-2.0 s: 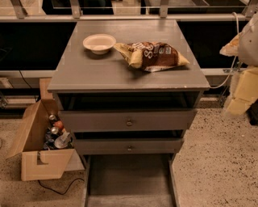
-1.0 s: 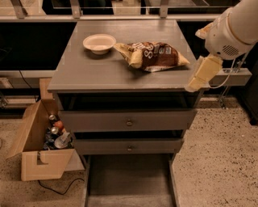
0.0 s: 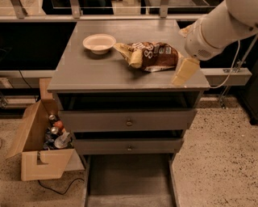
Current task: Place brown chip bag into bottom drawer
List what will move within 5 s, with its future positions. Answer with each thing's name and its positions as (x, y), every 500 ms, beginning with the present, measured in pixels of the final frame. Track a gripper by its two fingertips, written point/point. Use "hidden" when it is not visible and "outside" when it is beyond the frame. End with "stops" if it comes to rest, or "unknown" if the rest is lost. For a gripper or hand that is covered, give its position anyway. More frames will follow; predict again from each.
brown chip bag: (152, 56) (152, 56) (152, 56) (152, 56) (151, 56) (151, 56) (152, 56) (156, 62) (162, 70) (169, 77) (170, 95)
robot gripper: (175, 84)/(179, 32) (165, 81)/(172, 32) (155, 78)/(164, 32) (146, 75)/(156, 33) (139, 72)/(150, 36) (136, 67)/(145, 41) (139, 61)/(142, 48) (152, 60)/(153, 50) (161, 64)/(161, 54) (168, 70)/(167, 60) (171, 93)/(167, 82)

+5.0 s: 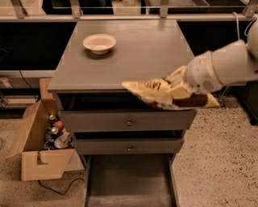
brown chip bag: (170, 95) (171, 116) (159, 138) (146, 158) (144, 168) (141, 174) (137, 175) (138, 176) (139, 176) (138, 177) (136, 178)
robot gripper: (171, 93)/(167, 82) (169, 121)/(164, 111) (160, 138)/(157, 129) (152, 149)/(150, 141) (148, 160)/(147, 151) (144, 168)/(143, 160) (140, 168)/(140, 161) (141, 169)/(141, 163) (142, 170)/(142, 164) (141, 172)/(143, 164) (138, 175)/(145, 162)

